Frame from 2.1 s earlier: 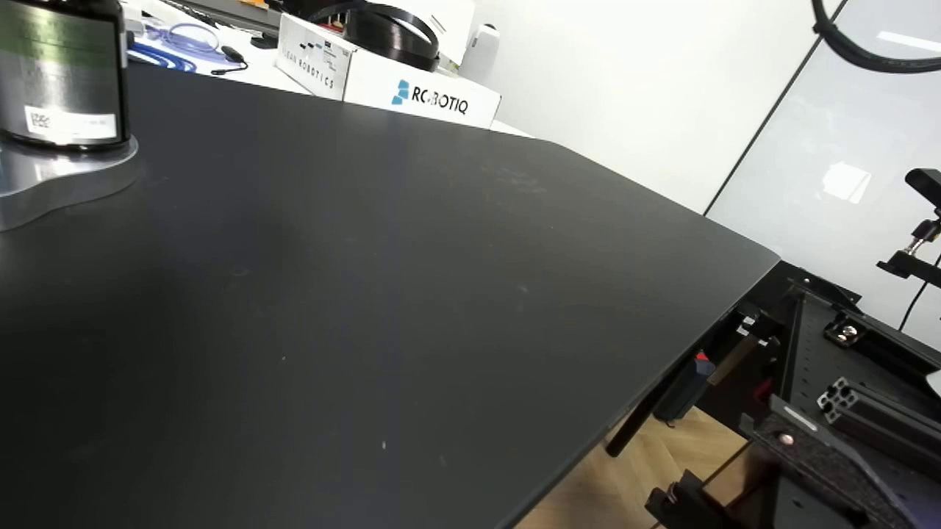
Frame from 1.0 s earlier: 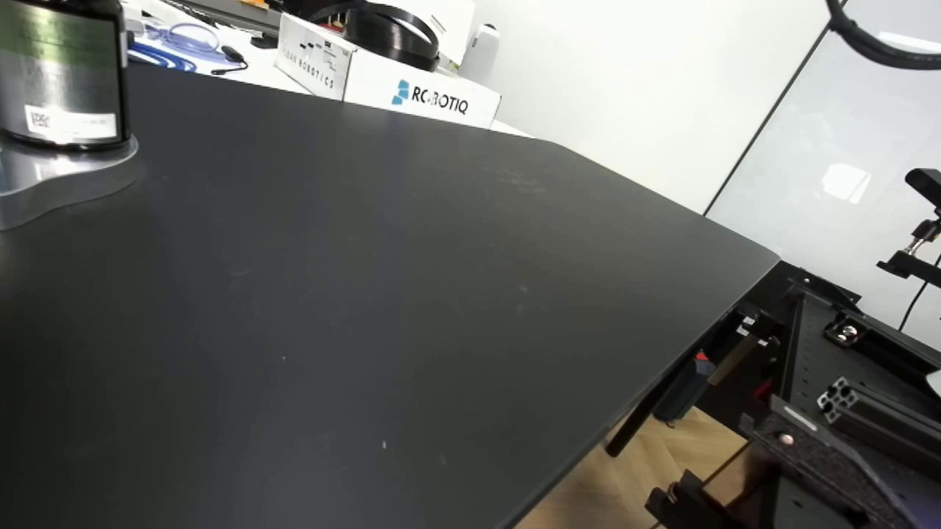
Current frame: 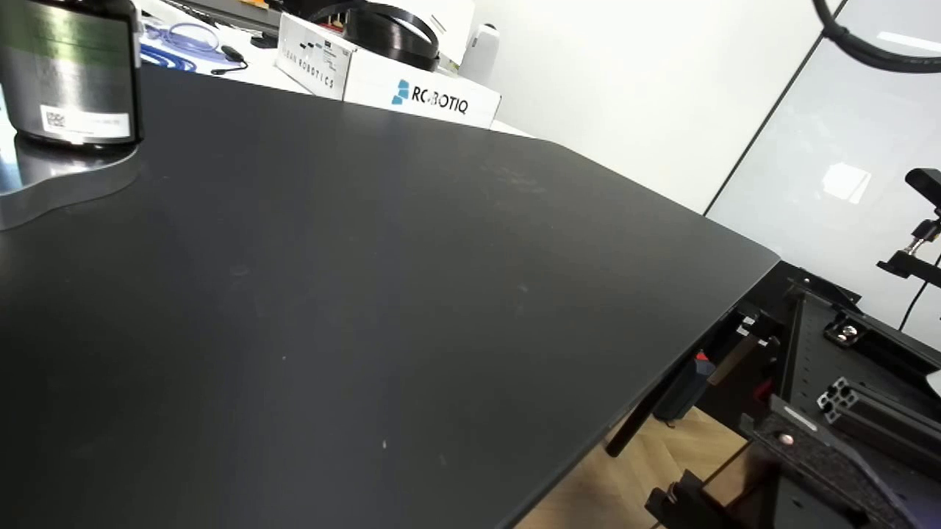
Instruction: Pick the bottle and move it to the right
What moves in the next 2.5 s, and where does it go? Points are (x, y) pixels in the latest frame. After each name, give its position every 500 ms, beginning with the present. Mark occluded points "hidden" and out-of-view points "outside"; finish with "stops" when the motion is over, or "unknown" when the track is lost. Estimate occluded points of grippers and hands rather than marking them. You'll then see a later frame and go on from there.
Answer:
dark bottle with green label: (69, 60) (110, 13) (300, 10) (405, 63) (495, 125) (579, 182)

